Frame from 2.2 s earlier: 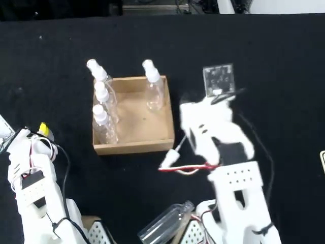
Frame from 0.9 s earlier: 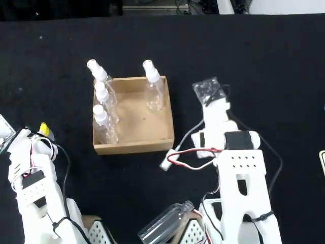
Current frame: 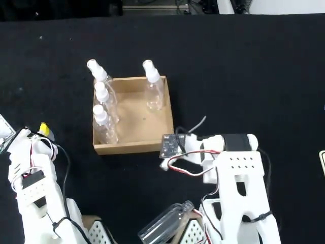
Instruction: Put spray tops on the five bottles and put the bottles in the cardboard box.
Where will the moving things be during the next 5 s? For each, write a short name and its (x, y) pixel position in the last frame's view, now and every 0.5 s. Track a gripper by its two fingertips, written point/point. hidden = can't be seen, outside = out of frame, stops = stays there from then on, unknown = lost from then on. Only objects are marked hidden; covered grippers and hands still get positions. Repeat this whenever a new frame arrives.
left gripper: (43, 123)/(36, 132) (43, 123)/(36, 132) (43, 123)/(36, 132) (43, 123)/(36, 132) (37, 118)/(29, 127) (5, 76)/(0, 84) (30, 59)/(1, 71) (111, 62)/(80, 56) (166, 90)/(138, 76) (170, 99)/(146, 84) (176, 131)/(154, 119)
right gripper: (217, 166)/(217, 155) (238, 166)/(237, 155) (213, 170)/(207, 160) (200, 180)/(192, 171) (231, 148)/(236, 138) (236, 142)/(246, 138) (234, 148)/(244, 148) (234, 148)/(244, 148) (234, 148)/(244, 148) (242, 145)/(253, 147) (248, 146)/(258, 150)

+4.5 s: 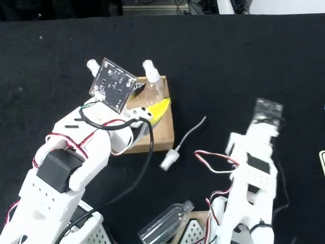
left gripper: (170, 99)/(146, 84) (176, 131)/(154, 119) (179, 167)/(162, 154) (178, 195)/(164, 179) (175, 202)/(163, 185) (174, 217)/(163, 199) (177, 225)/(166, 204) (176, 225)/(165, 204) (176, 222)/(164, 202) (177, 226)/(167, 206) (170, 234)/(160, 211)
right gripper: (242, 145)/(253, 147) (248, 146)/(258, 150) (251, 146)/(261, 151) (251, 146)/(262, 151) (253, 147)/(263, 152) (255, 148)/(266, 153) stops

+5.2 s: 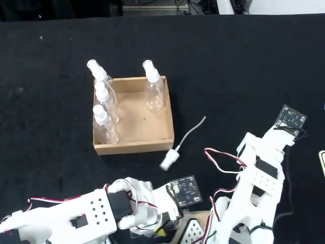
clear bottle without top: (156, 223) (152, 211) (149, 202) (149, 200) (148, 202) (147, 201) (143, 192) (140, 192) (123, 158) (53, 127) (23, 139)
left gripper: (165, 235)/(154, 212) (152, 226)/(142, 204) (146, 217)/(136, 196) (164, 204)/(151, 188) (166, 205)/(148, 187) (161, 209)/(144, 190) (160, 203)/(146, 182) (159, 199)/(148, 179) (147, 159)/(127, 141) (74, 113)/(47, 109) (35, 121)/(9, 129)
right gripper: (255, 148)/(266, 153) (255, 148)/(266, 153) (255, 148)/(266, 153) (255, 148)/(266, 153) (255, 148)/(266, 153) (255, 148)/(266, 153) (255, 148)/(266, 153) (255, 148)/(266, 153) (255, 148)/(266, 153) (255, 148)/(266, 153) (245, 136)/(256, 139)

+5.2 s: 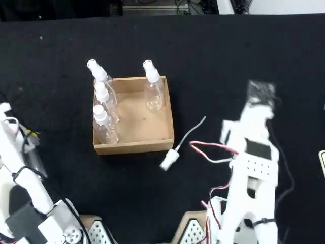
clear bottle without top: (28, 151) (35, 155) (41, 158) (43, 159) stops
left gripper: (38, 134)/(13, 145) (41, 137)/(19, 152) (47, 140)/(26, 155) stops
right gripper: (238, 128)/(249, 130) (179, 114)/(190, 111) (164, 109)/(174, 106) (154, 110)/(164, 107) (154, 111)/(162, 108) (153, 112)/(161, 109) (152, 113)/(160, 110) (151, 110)/(159, 107) (149, 105)/(158, 102) stops

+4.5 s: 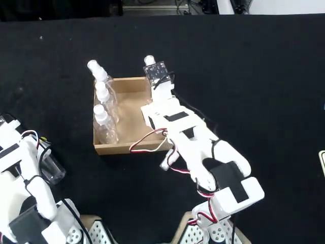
clear bottle without top: (44, 159) (44, 159) (44, 159) (44, 159) (36, 153) (35, 138) (109, 127) (184, 115) (210, 136) (216, 149) (216, 151)
left gripper: (49, 141)/(28, 157) (49, 141)/(28, 157) (49, 141)/(28, 157) (49, 141)/(28, 157) (40, 135)/(20, 150) (40, 120)/(20, 133) (125, 114)/(103, 114) (210, 108)/(186, 96) (233, 135)/(215, 120) (237, 139)/(215, 123) (202, 104)/(164, 94)
right gripper: (149, 103)/(157, 101) (149, 103)/(157, 100) (149, 102)/(157, 100) (147, 100)/(156, 97) (163, 98)/(172, 96) (200, 104)/(211, 104) (222, 126)/(233, 128) (244, 148)/(254, 153) (251, 152)/(260, 158) (251, 151)/(261, 158) (238, 141)/(249, 145)

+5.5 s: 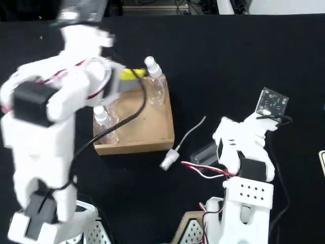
clear bottle without top: (216, 151) (217, 153) (217, 153) (223, 152) (247, 150) (271, 160) (261, 169) (251, 172) (261, 169) (284, 159) (310, 147)
left gripper: (146, 72)/(91, 77) (110, 59)/(55, 73) (110, 61)/(55, 74) (111, 62)/(56, 74) (111, 62)/(56, 74) (111, 62)/(56, 74) (111, 62)/(56, 74) (111, 62)/(56, 74) (111, 62)/(56, 74) (137, 100)/(90, 98) (177, 157)/(142, 133)
right gripper: (224, 128)/(241, 132) (212, 127)/(233, 139) (210, 135)/(230, 152) (214, 141)/(233, 160) (241, 146)/(258, 153) (265, 169)/(283, 154) (266, 167)/(283, 154) (249, 169)/(270, 158) (252, 172)/(273, 161) (274, 164)/(294, 153) (300, 152)/(320, 141)

